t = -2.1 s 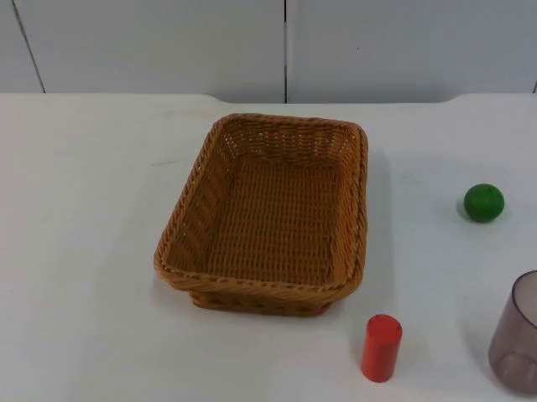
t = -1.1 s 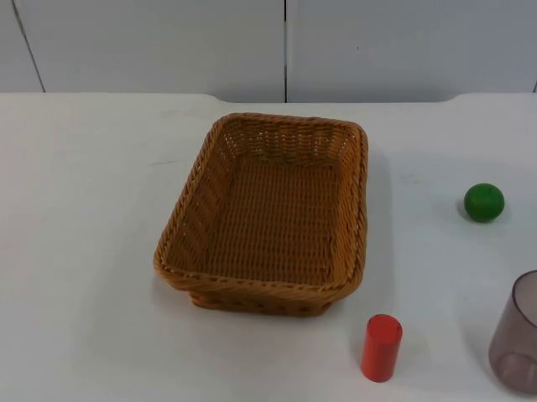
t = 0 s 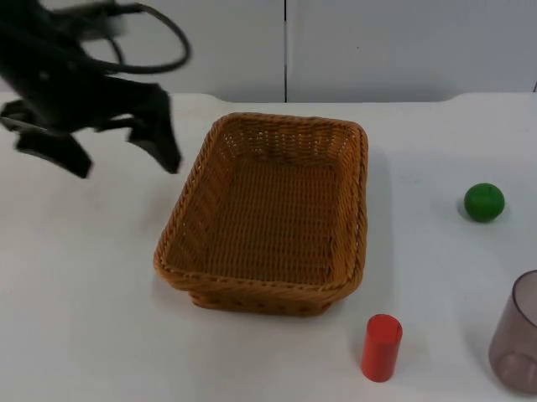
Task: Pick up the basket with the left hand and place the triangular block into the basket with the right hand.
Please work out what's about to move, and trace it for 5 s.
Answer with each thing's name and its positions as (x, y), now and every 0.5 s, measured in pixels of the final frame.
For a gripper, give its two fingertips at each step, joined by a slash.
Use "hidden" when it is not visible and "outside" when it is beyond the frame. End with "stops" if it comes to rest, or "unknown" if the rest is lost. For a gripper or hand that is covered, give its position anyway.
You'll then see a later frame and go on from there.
brown wicker basket: (267, 214) (271, 216) (275, 218) (226, 213) (156, 225) (147, 226) (154, 224) stops
robot's left gripper: (98, 172)/(169, 168) (179, 209)/(242, 211) (211, 218)/(223, 218) (171, 189)/(181, 188) (68, 207)/(79, 204) (66, 224)/(76, 220) stops

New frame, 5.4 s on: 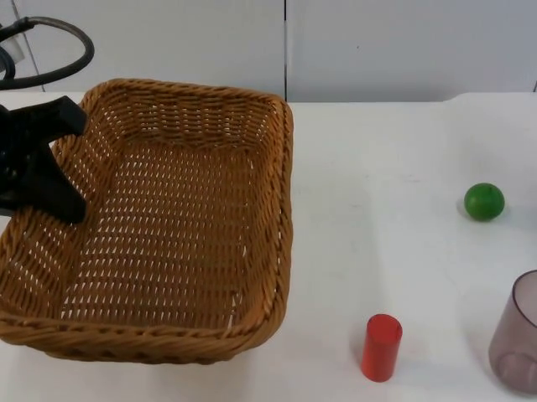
brown wicker basket: (154, 222) (156, 219) (158, 215) (161, 216) (181, 205) (189, 205) (193, 207) (197, 209) stops
purple triangular block: hidden (453, 22) (204, 122) (202, 179) (214, 183) (218, 184) (218, 189) (219, 193) stops
robot's left gripper: (69, 222)/(79, 218) (72, 219)/(82, 215) (75, 217)/(85, 212) (78, 216)/(88, 212) (96, 213)/(106, 208) (133, 209)/(140, 206) (104, 206)/(159, 182) outside outside outside outside
robot's right gripper: outside (422, 53)/(445, 42) (198, 147)/(220, 130) (181, 199)/(223, 166) outside outside outside outside outside outside outside

